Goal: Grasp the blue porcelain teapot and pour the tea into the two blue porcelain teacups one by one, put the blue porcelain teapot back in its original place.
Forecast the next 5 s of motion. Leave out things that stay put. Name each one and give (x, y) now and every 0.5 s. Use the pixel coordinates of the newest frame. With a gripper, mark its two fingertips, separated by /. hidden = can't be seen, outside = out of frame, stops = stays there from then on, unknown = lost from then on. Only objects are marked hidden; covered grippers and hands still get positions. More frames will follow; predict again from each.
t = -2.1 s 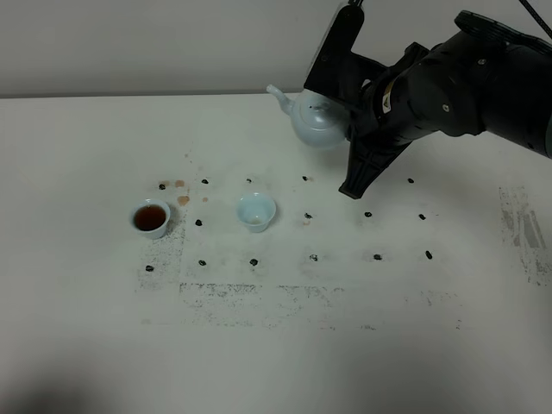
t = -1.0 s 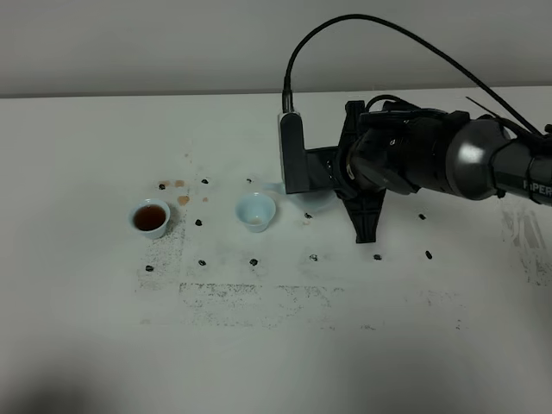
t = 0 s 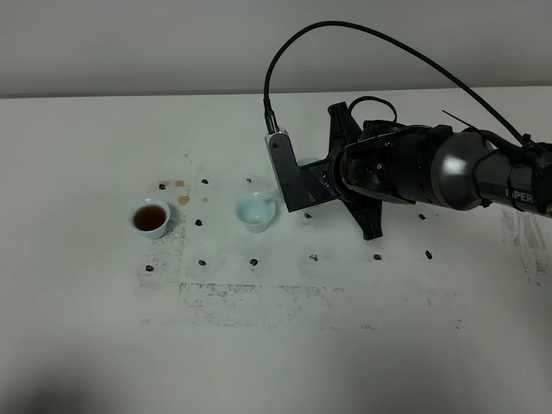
pale blue porcelain teapot: (308, 183) (303, 176) (299, 171) (295, 165) (291, 160) (290, 156) (288, 141) (288, 137) stops
black robot gripper: (335, 180)/(332, 171) (328, 170)/(324, 161) (323, 164)/(319, 156) (319, 157)/(313, 150) (315, 152)/(308, 145) (313, 148)/(307, 141) (312, 134)/(306, 127) (311, 130)/(305, 124) stops

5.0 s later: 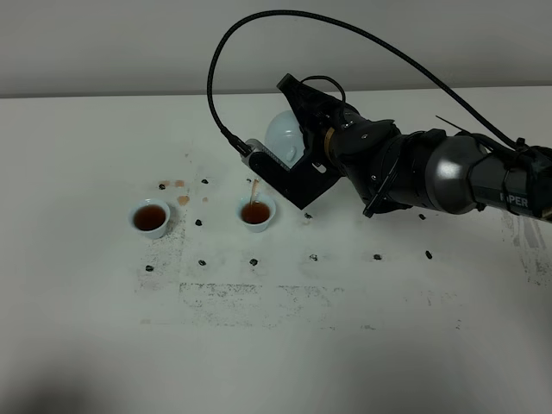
pale blue porcelain teapot: (287, 136) (287, 136) (288, 137) (292, 150) (304, 102) (404, 98) (417, 123) (405, 123) (392, 123) (371, 126) (329, 140)
black robot gripper: (310, 129)/(304, 122) (310, 129)/(304, 122) (311, 130)/(305, 123) (320, 147)/(315, 137) (333, 119)/(339, 110) (418, 125)/(428, 120) (431, 149)/(440, 145) (418, 149)/(428, 144) (406, 148)/(415, 144) (384, 150)/(393, 146) (340, 164)/(349, 159)

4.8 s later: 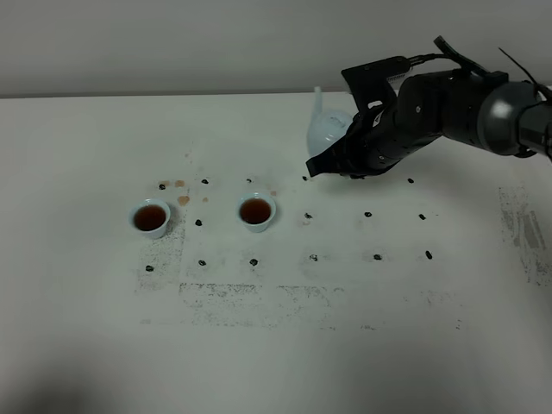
pale blue porcelain teapot: (332, 136) (321, 147) (311, 158) (309, 160) stops
black robot gripper: (343, 160)/(353, 156) (332, 171)/(341, 167) (320, 181)/(330, 177) (318, 183)/(328, 179) (318, 184)/(329, 179) (314, 187)/(334, 178) (338, 182)/(359, 173) (362, 177)/(383, 168) (386, 173)/(408, 163) outside outside

